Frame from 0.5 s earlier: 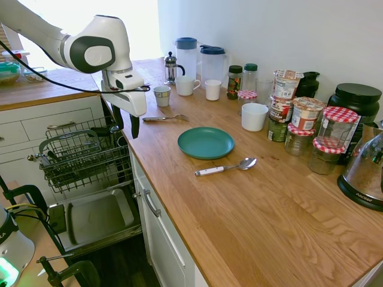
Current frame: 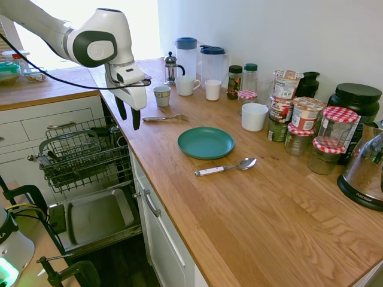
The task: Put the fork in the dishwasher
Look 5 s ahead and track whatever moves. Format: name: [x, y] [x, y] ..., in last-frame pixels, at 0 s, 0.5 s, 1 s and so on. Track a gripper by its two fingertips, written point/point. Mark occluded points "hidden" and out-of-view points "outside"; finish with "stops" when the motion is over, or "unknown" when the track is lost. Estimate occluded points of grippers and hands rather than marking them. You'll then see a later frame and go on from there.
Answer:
silver metal fork: [165, 118] [165, 118] [165, 118] [165, 118] [165, 118] [165, 118] [165, 117] [163, 114] [138, 97] [91, 97] [52, 108]
gripper: [137, 128]/[126, 119] [143, 121]/[136, 111] [156, 117]/[152, 107] [159, 123]/[156, 114] [159, 123]/[157, 114] [159, 122]/[157, 115] [159, 120]/[158, 117] [159, 114]/[159, 114] [136, 98]/[136, 97] [82, 97]/[81, 97] [46, 105]/[46, 104]

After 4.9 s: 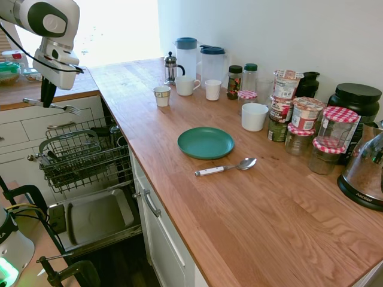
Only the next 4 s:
silver metal fork: [52, 106] [54, 118] [56, 130] [58, 142] [63, 146] [68, 149] [70, 150] [71, 151] [72, 154]
gripper: [52, 104]/[51, 103] [40, 122]/[39, 121] [44, 135]/[43, 134] [55, 140]/[54, 139] [60, 144]/[60, 143] [65, 147]/[65, 146] [68, 146]/[67, 145] stops

